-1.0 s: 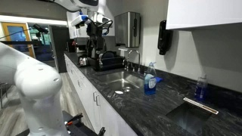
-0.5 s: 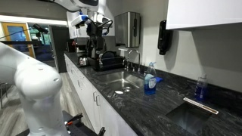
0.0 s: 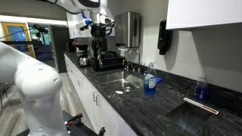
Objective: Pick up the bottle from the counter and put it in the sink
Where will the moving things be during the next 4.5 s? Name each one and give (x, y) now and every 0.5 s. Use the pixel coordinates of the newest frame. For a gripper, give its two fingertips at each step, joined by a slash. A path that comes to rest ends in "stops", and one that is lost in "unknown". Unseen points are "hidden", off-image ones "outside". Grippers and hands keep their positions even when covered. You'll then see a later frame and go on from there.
gripper: (103, 58)/(96, 57) (117, 63)/(110, 60) (125, 67)/(118, 63) (125, 66)/(118, 62) (125, 66)/(118, 62) (125, 66)/(118, 62) (125, 65)/(118, 62) (126, 64)/(120, 61) (134, 67)/(129, 63) (141, 65)/(134, 62)

